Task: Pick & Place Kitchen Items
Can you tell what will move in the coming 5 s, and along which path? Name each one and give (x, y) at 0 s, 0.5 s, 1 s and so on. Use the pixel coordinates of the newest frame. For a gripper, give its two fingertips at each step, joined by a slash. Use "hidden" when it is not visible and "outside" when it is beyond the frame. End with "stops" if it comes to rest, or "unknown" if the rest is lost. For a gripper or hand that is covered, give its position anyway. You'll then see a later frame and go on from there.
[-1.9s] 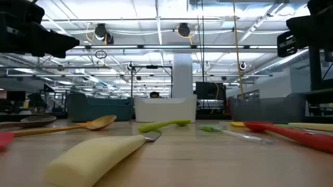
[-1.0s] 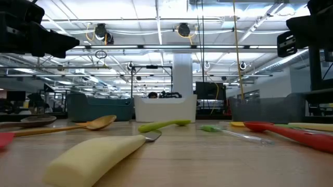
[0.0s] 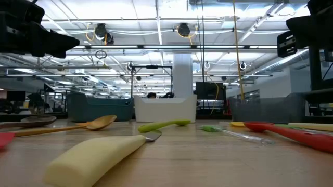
robot's left gripper: (79, 41)/(75, 39) (79, 41)/(75, 39) (79, 41)/(75, 40) (79, 41)/(75, 39) (79, 41)/(75, 40) (79, 41)/(75, 40) (79, 41)/(75, 40) (79, 41)/(75, 39) (80, 42)/(76, 41) (79, 41)/(75, 38) (80, 31)/(77, 28)
robot's right gripper: (291, 30)/(291, 30) (291, 30)/(291, 30) (291, 30)/(291, 30) (291, 30)/(291, 30) (291, 30)/(291, 30) (291, 30)/(291, 30) (291, 30)/(291, 30) (291, 30)/(291, 30) (290, 29)/(290, 29) (290, 15)/(290, 15) (269, 32)/(269, 32)

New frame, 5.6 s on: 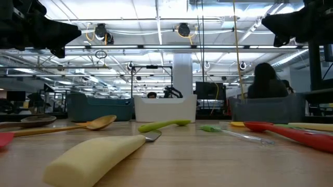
robot's left gripper: (81, 31)/(77, 28) (81, 30)/(77, 27) (81, 22)/(78, 18) (86, 19)/(84, 16) (93, 29)/(90, 24) (97, 25)/(95, 15) (103, 40)/(104, 29) (77, 83)/(80, 73) (26, 110)/(40, 104) (7, 130)/(25, 129) (23, 129)/(27, 129)
robot's right gripper: (266, 25)/(264, 27) (260, 22)/(254, 29) (249, 15)/(245, 22) (232, 17)/(230, 22) (230, 22)/(228, 27) (229, 24)/(228, 29) (229, 25)/(227, 30) (229, 25)/(227, 30) (229, 30)/(227, 35) (229, 34)/(227, 38) (229, 35)/(227, 39)

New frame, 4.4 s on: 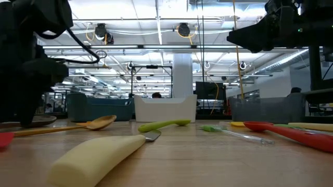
dark brown wooden spoon: (25, 123) (27, 122) (45, 115) (73, 81) (98, 72) (102, 82) hidden hidden hidden hidden hidden
robot's left gripper: (5, 129)/(24, 127) (19, 130)/(25, 129) (50, 119)/(51, 119) (90, 81)/(90, 81) (113, 70)/(113, 70) (104, 82)/(104, 82) (93, 105)/(93, 105) (93, 106)/(93, 107) (91, 101)/(91, 104) (98, 87)/(98, 88) (101, 81)/(101, 81)

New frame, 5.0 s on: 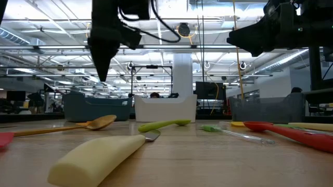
light brown wooden spoon: (70, 127) (70, 127) (70, 127) (71, 127) (70, 118) (68, 103) (66, 89) (72, 87) (84, 95) (96, 103) hidden
robot's left gripper: (101, 81)/(101, 81) (89, 93)/(91, 91) (70, 115)/(73, 115) (79, 130)/(82, 129) (74, 131)/(78, 131) (78, 131)/(78, 131) (83, 100)/(83, 100) (100, 78)/(100, 78) (103, 85)/(103, 85) (103, 102)/(103, 102) (108, 105)/(108, 105)

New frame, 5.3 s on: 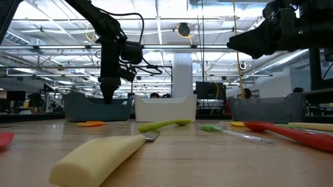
lime green spoon: (164, 125) (164, 125) (164, 125) (164, 125) (164, 125) (162, 122) (161, 119) (159, 116) (158, 115) (155, 113) (153, 111)
cream-handled metal spreader: (102, 155) (102, 155) (102, 155) (102, 155) (102, 155) (99, 154) (96, 154) stops
robot's left gripper: (107, 104)/(108, 105) (109, 102)/(110, 103) (116, 77)/(118, 77) (120, 70)/(121, 69) (120, 68)/(121, 67) (120, 67)/(121, 67) (119, 65)/(120, 64) (138, 70)/(138, 68) (140, 109)/(140, 109) (143, 107)/(144, 108) (141, 108)/(141, 109)
robot's right gripper: (229, 39)/(227, 44) (231, 31)/(227, 38) (209, 27)/(202, 32) (174, 77)/(168, 75) (176, 123)/(170, 119) (176, 130)/(172, 127) (170, 123)/(170, 122) (165, 115)/(164, 115) (164, 114)/(163, 113) (159, 109)/(159, 109) (157, 106)/(156, 106)

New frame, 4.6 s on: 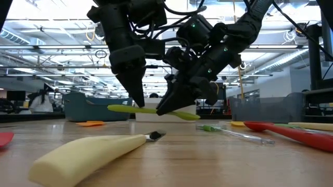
lime green spoon: (154, 112) (153, 111) (153, 111) (151, 106) (148, 100) (150, 103) (150, 106) (132, 92) (105, 73) (92, 73) (87, 90)
robot's left gripper: (143, 107)/(143, 108) (141, 108)/(140, 109) (140, 109)/(140, 110) (138, 109)/(136, 111) (137, 109)/(137, 111) (138, 107)/(138, 109) (139, 108)/(139, 108) (123, 106)/(123, 107) (90, 67)/(90, 67) (82, 72)/(83, 72) (80, 96)/(80, 96)
robot's right gripper: (157, 107)/(157, 107) (157, 106)/(156, 106) (157, 106)/(156, 106) (155, 103)/(154, 103) (149, 95)/(149, 95) (156, 105)/(156, 104) (156, 105)/(156, 105) (159, 83)/(157, 83) (165, 69)/(162, 70) stops

